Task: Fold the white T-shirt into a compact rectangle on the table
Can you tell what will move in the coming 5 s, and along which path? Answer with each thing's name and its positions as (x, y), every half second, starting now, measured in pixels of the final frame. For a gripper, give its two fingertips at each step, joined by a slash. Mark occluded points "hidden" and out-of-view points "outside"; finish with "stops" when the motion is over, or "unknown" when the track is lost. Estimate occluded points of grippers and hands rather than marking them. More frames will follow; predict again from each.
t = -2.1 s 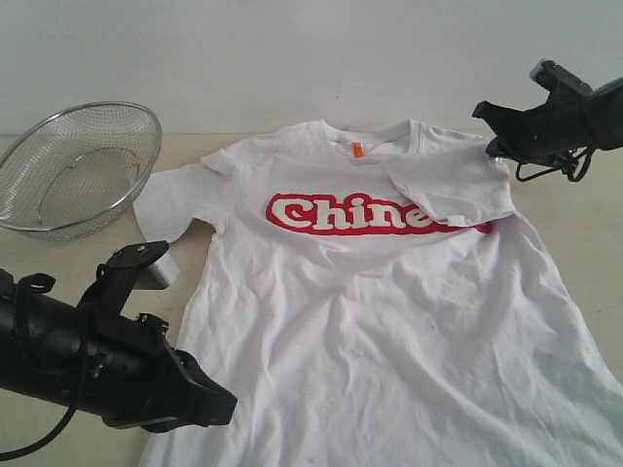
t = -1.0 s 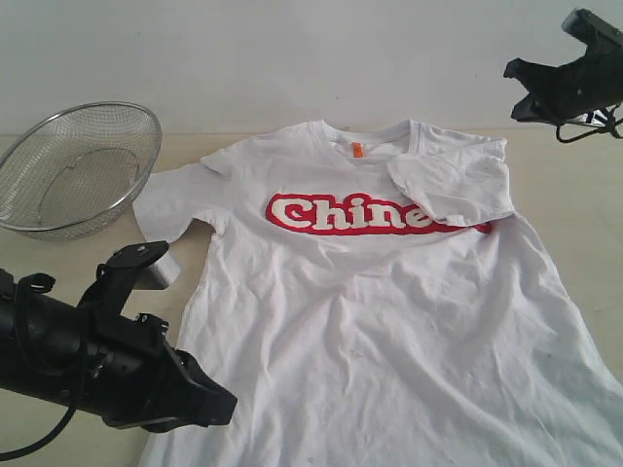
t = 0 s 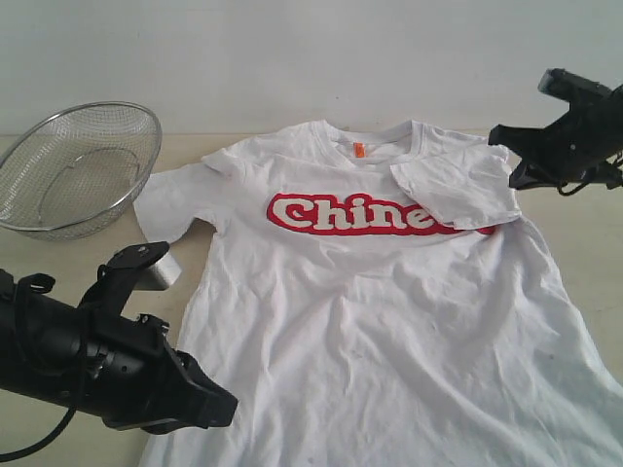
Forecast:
robot's left gripper: (232, 413)/(235, 414) (236, 419)/(238, 420) (241, 425)/(244, 426) (241, 425)/(244, 426) (242, 425)/(245, 426) (242, 425)/(245, 426) (242, 426)/(245, 427) (247, 423)/(249, 424) (233, 311)/(236, 311) (193, 348)/(196, 349) (169, 384)/(173, 384)
robot's right gripper: (510, 185)/(511, 185) (513, 192)/(514, 192) (511, 227)/(512, 227) (521, 230)/(522, 230) (527, 227)/(528, 228) (538, 194)/(539, 194) (505, 218)/(506, 219) (510, 178)/(511, 179) (532, 158)/(533, 158) (456, 243)/(457, 243) (451, 244)/(452, 245)

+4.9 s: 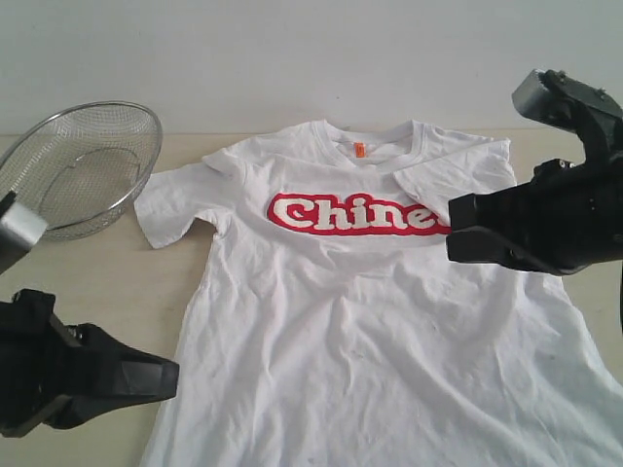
robot's left gripper: (177, 379)/(181, 379) (152, 351)/(156, 350) (112, 233)/(118, 231) (134, 262)/(167, 246) (203, 244)/(228, 219) (201, 238)/(225, 214) (206, 222)/(224, 204) (226, 195)/(228, 194) (259, 224)/(278, 224) (218, 214)/(266, 213) (138, 254)/(192, 249)
robot's right gripper: (449, 248)/(450, 248) (444, 253)/(445, 253) (312, 162)/(313, 161) (295, 169)/(319, 160) (356, 172)/(379, 167) (357, 166)/(378, 163) (356, 166)/(377, 162) (355, 171)/(377, 167) (351, 199)/(372, 197) (347, 199)/(367, 194) (269, 212)/(287, 196)

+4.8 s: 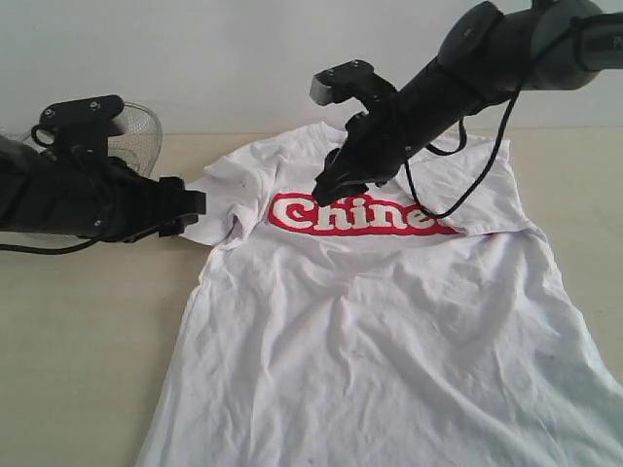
robot's left gripper: (141, 214)/(196, 212) (87, 249)/(145, 241) (9, 258)/(72, 244) (15, 261)/(77, 246) stops
robot's right gripper: (312, 201)/(331, 190) (215, 211)/(244, 184) (157, 243)/(190, 208) (167, 263)/(193, 229) (178, 252)/(191, 232) (186, 222)/(186, 222) (191, 179)/(191, 179) (185, 154)/(185, 154) (205, 138)/(205, 138) (273, 135)/(273, 135) (332, 190)/(332, 190)

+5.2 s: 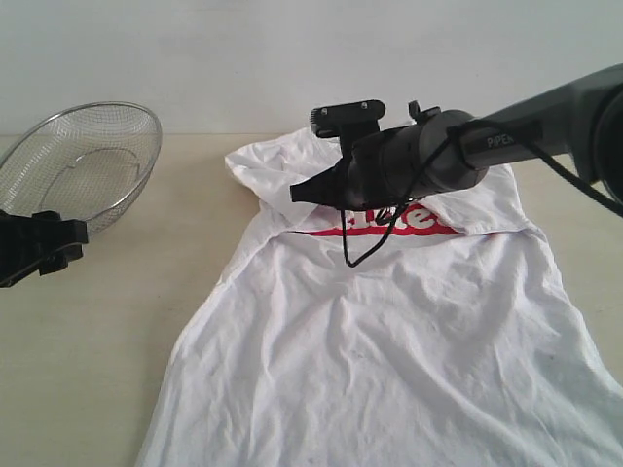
robot's right gripper: (340, 191)/(348, 190) (322, 178)/(355, 158) (334, 158)/(356, 124) (349, 202)/(357, 163) (340, 224)/(344, 186) (330, 217)/(335, 179) (316, 213)/(321, 175) (322, 209)/(326, 171) (317, 213)/(319, 176) (310, 187)/(310, 187) (257, 138)/(257, 138)

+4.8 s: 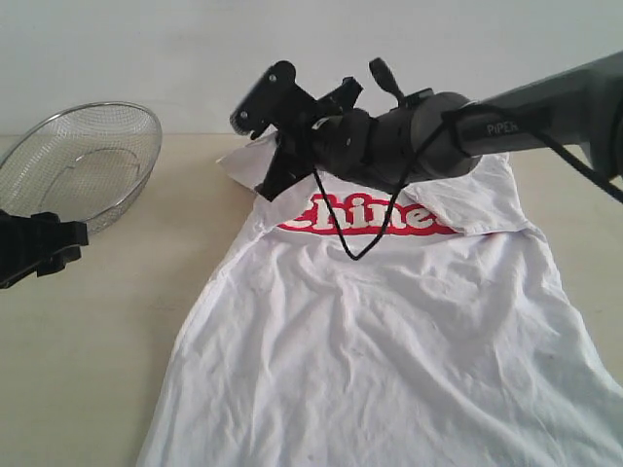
robot's left gripper: (18, 259)/(77, 249) (18, 259)/(77, 249) (18, 259)/(77, 249) (18, 259)/(77, 249) (57, 286)/(112, 276) (135, 281)/(177, 259) (178, 266)/(212, 239) (192, 260)/(222, 230) (199, 236)/(203, 231) (194, 164)/(196, 162) (185, 123)/(187, 121)
robot's right gripper: (283, 139)/(283, 139) (215, 133)/(215, 133) (200, 137)/(200, 137) (200, 125)/(200, 125) (205, 152)/(205, 152) (283, 142)/(283, 142) (418, 178)/(418, 178) (425, 180)/(425, 180) stops

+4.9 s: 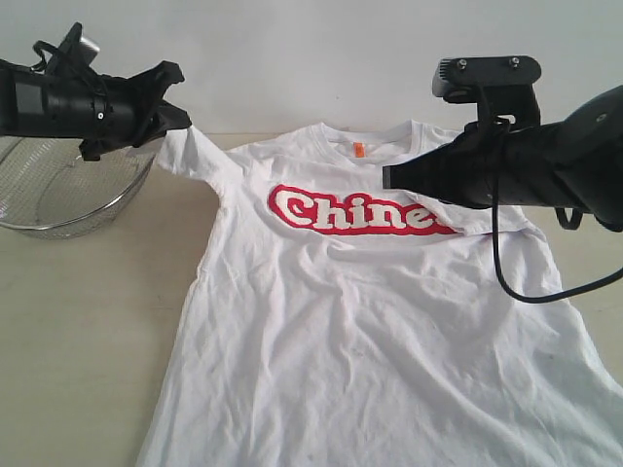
robot's left gripper: (186, 122)/(188, 120) (231, 129)/(234, 128) (309, 179)/(312, 178) (302, 201)/(328, 197) (241, 157)/(282, 145) (224, 171)/(264, 156) (247, 185)/(283, 169) (267, 177)/(290, 168) (300, 143)/(303, 141) (294, 158)/(297, 157) (265, 187)/(268, 187)
robot's right gripper: (427, 177)/(427, 177) (426, 178)/(426, 178) (425, 180)/(425, 180) (424, 180)/(424, 180) (422, 200)/(422, 200) (421, 203)/(421, 203) (423, 201)/(423, 201) (423, 201)/(423, 201) (423, 201)/(424, 201) (425, 199)/(425, 199) (427, 197)/(427, 197)

